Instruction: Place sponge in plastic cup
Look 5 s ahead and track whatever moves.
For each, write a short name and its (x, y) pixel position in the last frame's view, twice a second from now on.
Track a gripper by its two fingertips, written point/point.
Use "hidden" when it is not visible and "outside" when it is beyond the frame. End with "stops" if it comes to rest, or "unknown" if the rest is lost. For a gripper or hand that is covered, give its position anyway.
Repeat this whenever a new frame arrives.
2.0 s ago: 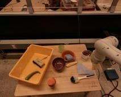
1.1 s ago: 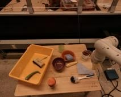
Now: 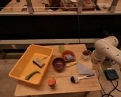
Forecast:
robot's right gripper: (93, 69)/(90, 58) (92, 68)/(89, 57) (82, 64)/(78, 53) (82, 64)/(78, 53) (79, 65)/(76, 55) (76, 63)/(73, 53) (74, 61)/(71, 51) (73, 61)/(70, 52) (72, 62)/(69, 53) (71, 59)/(70, 56) (71, 58)/(71, 57)

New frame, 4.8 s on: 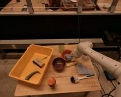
blue sponge: (69, 57) (69, 56) (70, 54) (71, 55) (71, 56) (72, 49) (69, 46) (64, 44) (63, 43) (63, 43) (64, 42)
orange bowl: (68, 55) (69, 57) (72, 58) (74, 59) stops
robot's right gripper: (71, 58)/(71, 57) (71, 56)/(71, 55) (73, 55)/(72, 54) (73, 55)/(73, 54) (74, 57)/(74, 56) (74, 50)/(74, 49) (71, 46)/(71, 45) (66, 43)/(66, 42) (66, 43)/(65, 42) (65, 43)/(65, 42) (67, 42)/(66, 41)

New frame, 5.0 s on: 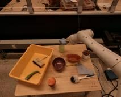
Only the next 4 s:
blue sponge: (64, 42) (63, 42) (62, 43) (62, 44) (62, 45) (62, 45) (62, 46) stops
robot's right gripper: (67, 42)/(66, 41) (66, 42)/(65, 41) (65, 43)/(64, 42) (64, 45)/(64, 44) (64, 45)/(63, 45) (64, 47)/(63, 44) (66, 49)/(62, 42) (67, 50)/(61, 41) (67, 50)/(62, 41)

